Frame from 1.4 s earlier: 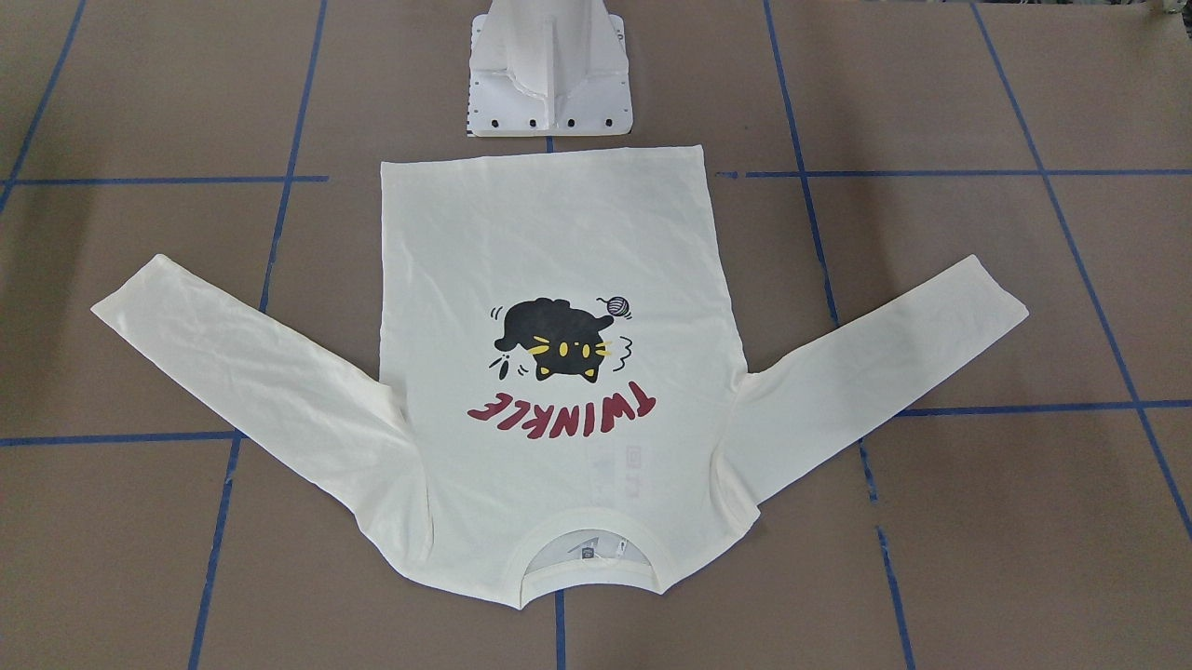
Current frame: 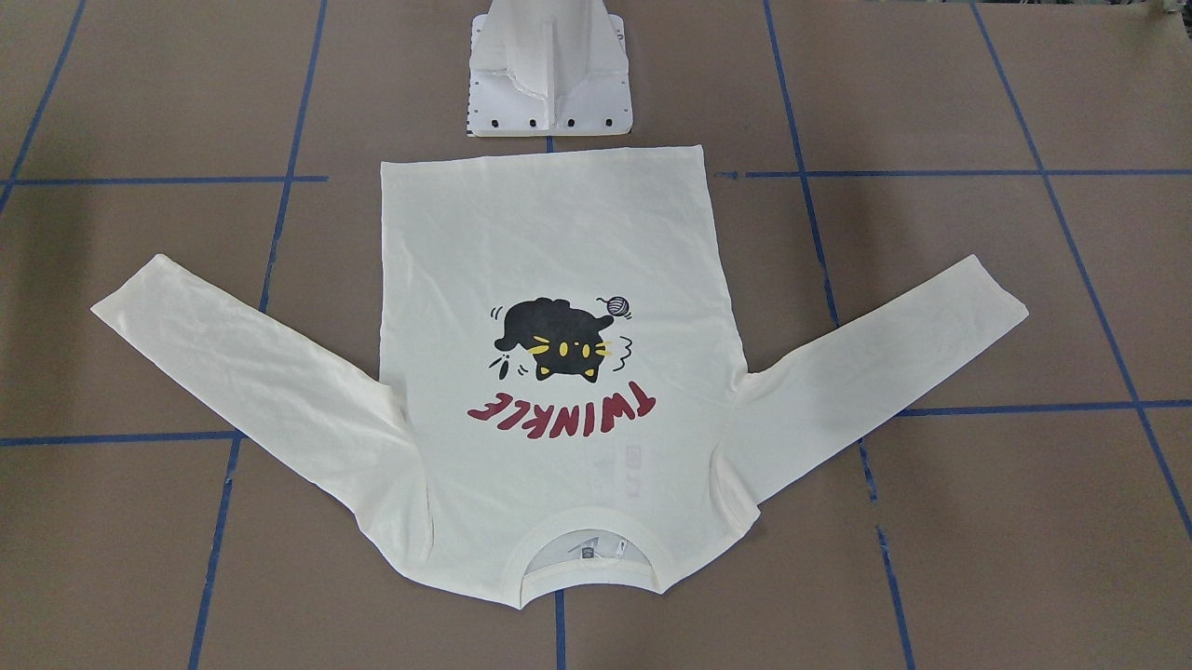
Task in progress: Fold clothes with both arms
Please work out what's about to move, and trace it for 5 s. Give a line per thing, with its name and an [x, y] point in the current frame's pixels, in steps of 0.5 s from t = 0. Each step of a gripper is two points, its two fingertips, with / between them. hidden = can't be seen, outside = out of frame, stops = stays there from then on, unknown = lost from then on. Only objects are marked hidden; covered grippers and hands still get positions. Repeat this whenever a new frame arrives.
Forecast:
cream long-sleeve cat shirt: [557, 370] [557, 370] [557, 370] [557, 370] [557, 370] [557, 370] [557, 370] [558, 370] [562, 371] [576, 372] [589, 374]
robot's right gripper: outside outside [19, 310]/outside [90, 313]/[46, 317] [113, 305]/[81, 309] [110, 305]/[80, 308] [112, 308]/[86, 311] [108, 312]/[108, 312] [136, 289]/[135, 289] [258, 303]/[257, 303] [421, 360]/[421, 360]

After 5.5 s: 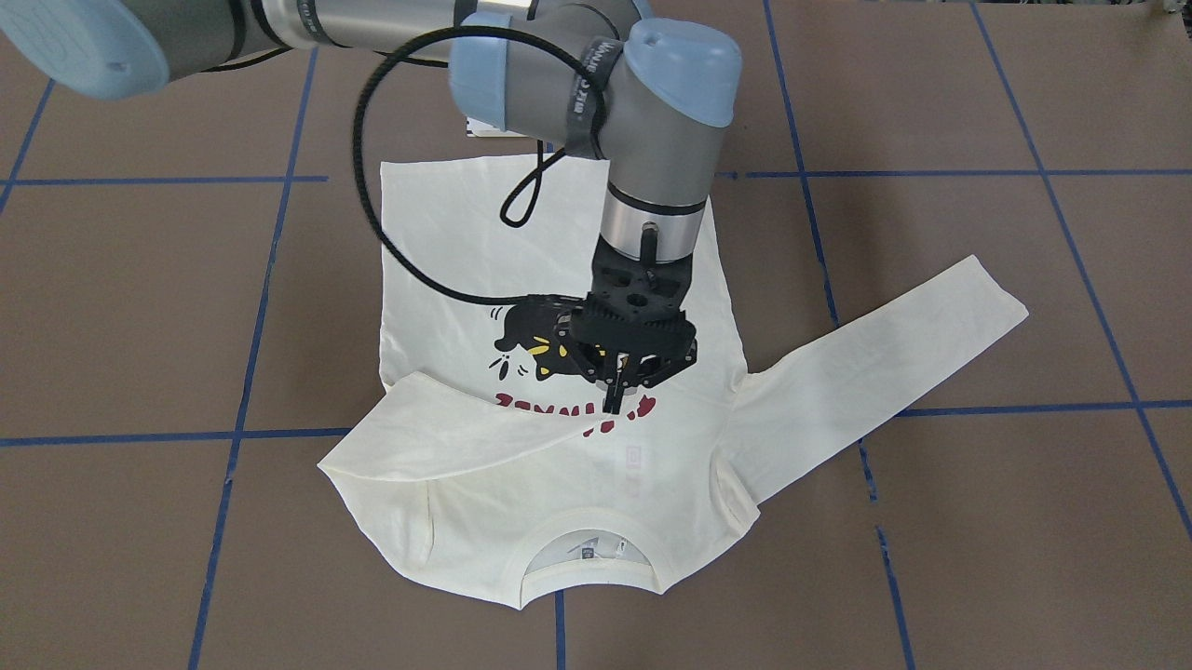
robot's left gripper: outside outside outside outside outside outside outside/[1158, 270] [1130, 298]/[1057, 267] [1054, 280]/[991, 252] [1021, 272]/[967, 247] [1011, 273]/[963, 251]
robot's right gripper: [611, 407]/[610, 407] [694, 363]/[693, 363] [735, 368]/[735, 368] [774, 372]/[733, 365] [759, 411]/[672, 390] [586, 443]/[493, 430] [323, 415]/[223, 429] [70, 367]/outside outside outside outside

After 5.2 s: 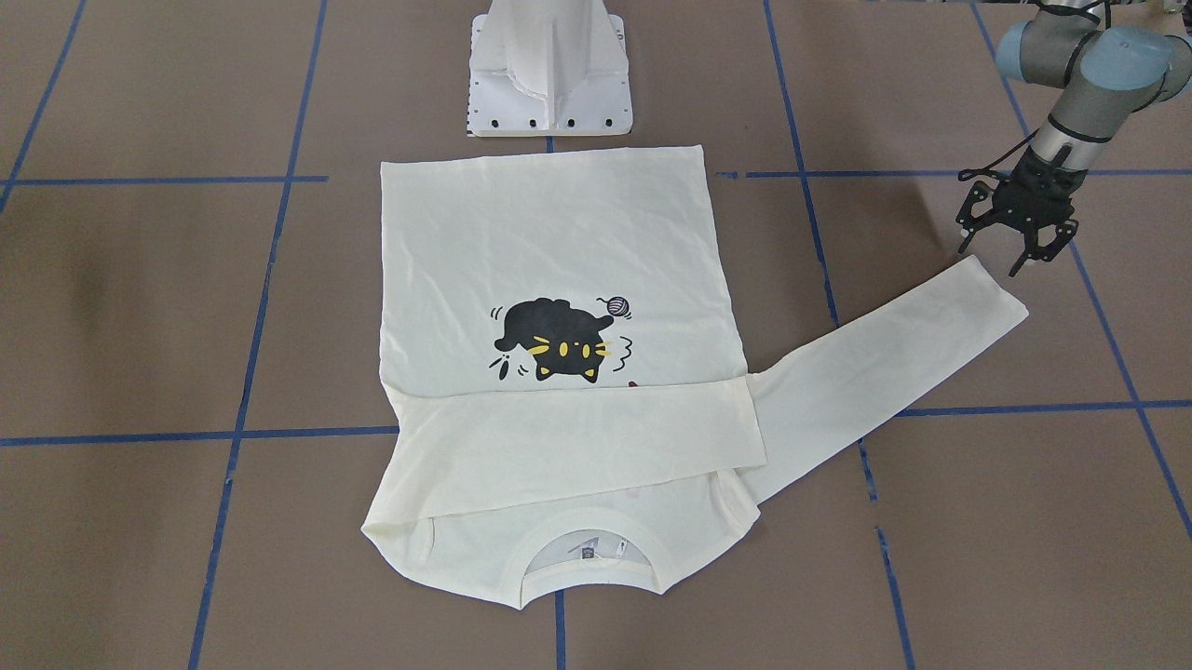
cream long-sleeve cat shirt: [600, 370] [598, 371] [596, 372] [594, 372] [580, 372] [566, 372] stops
robot's left gripper: [1009, 275]/[962, 253] [995, 276]/[965, 262] [971, 271]/[970, 270] [957, 305]/[955, 304] [888, 385]/[885, 384] [690, 448]/[688, 447] [461, 388]/[458, 387] [433, 383]/[425, 378] [457, 379]/[401, 347] [576, 378]/[503, 347] [746, 378]/[671, 346]
robot's right gripper: outside outside outside outside outside outside outside outside outside [44, 340]/outside [294, 370]/[206, 386]

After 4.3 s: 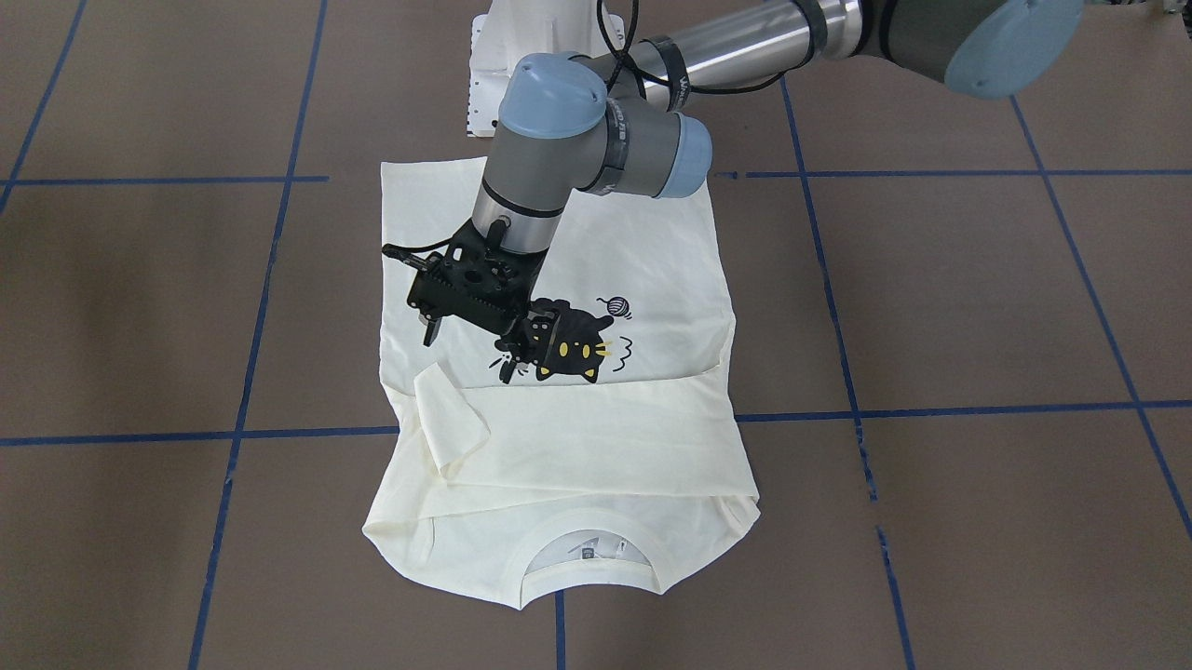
robot's left gripper: [504, 378]/[434, 343] [678, 375]/[604, 345] [814, 382]/[738, 346] [859, 380]/[785, 340] stops
robot's right gripper: outside [183, 360]/[90, 382] [391, 385]/[314, 394] [496, 414]/[439, 415] [516, 423]/[469, 424] [503, 430]/[465, 433] [487, 433]/[459, 436] [488, 431]/[463, 434] [492, 428]/[468, 430] [490, 426]/[471, 429] [476, 429]/[476, 429]

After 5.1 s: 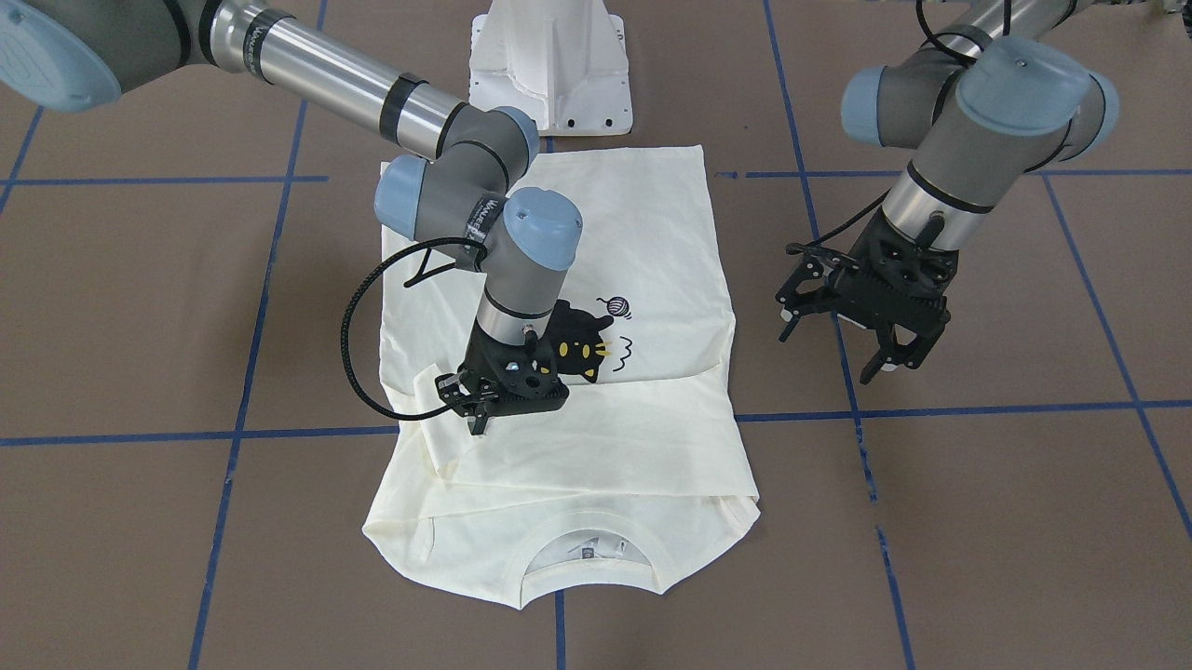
robot's left gripper: [859, 379]/[785, 340] [855, 376]/[781, 338] [852, 378]/[779, 339] [853, 379]/[779, 341] [850, 375]/[776, 337] [830, 361]/[756, 326] [794, 302]/[728, 275] [759, 235]/[703, 216] [724, 173]/[680, 163] [710, 154]/[674, 150] [700, 153]/[672, 151]
robot's right gripper: [475, 430]/[475, 430] [443, 437]/[443, 437] [388, 451]/[388, 451] [389, 459]/[370, 462] [400, 444]/[325, 459] [404, 403]/[324, 415] [445, 316]/[375, 314] [445, 235]/[391, 231] [435, 196]/[387, 192] stops

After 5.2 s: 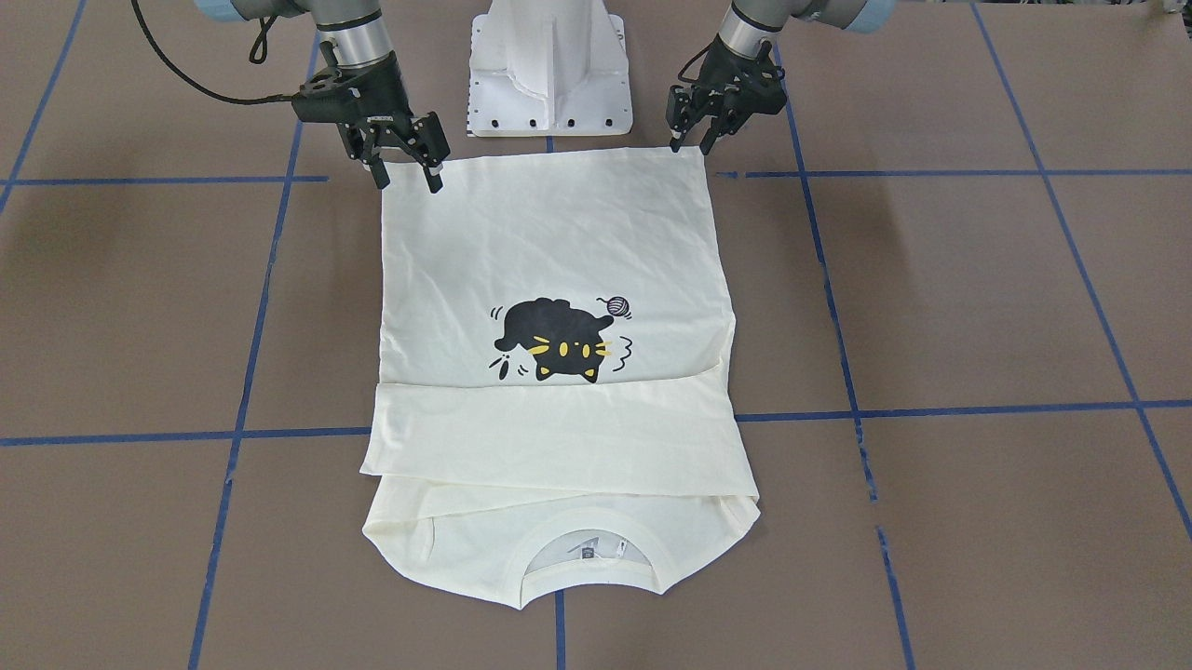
cream long-sleeve cat shirt: [555, 370] [555, 370] [555, 370] [555, 370] [555, 370] [555, 370] [555, 370] [555, 370] [555, 370] [555, 370] [554, 326]
robot's left gripper: [701, 154]/[673, 152] [704, 156]/[677, 153] [701, 156]/[677, 154] [688, 156]/[687, 156] [687, 154]/[686, 154] [682, 151]/[681, 151] stops
robot's right gripper: [437, 193]/[388, 189] [437, 193]/[388, 189] [437, 193]/[388, 189] [437, 193]/[388, 189] [439, 191]/[391, 187] [428, 182]/[391, 174] [406, 177]/[370, 168] [406, 171]/[373, 163] [400, 170]/[381, 166] [395, 170]/[388, 168] [390, 168]/[389, 167]

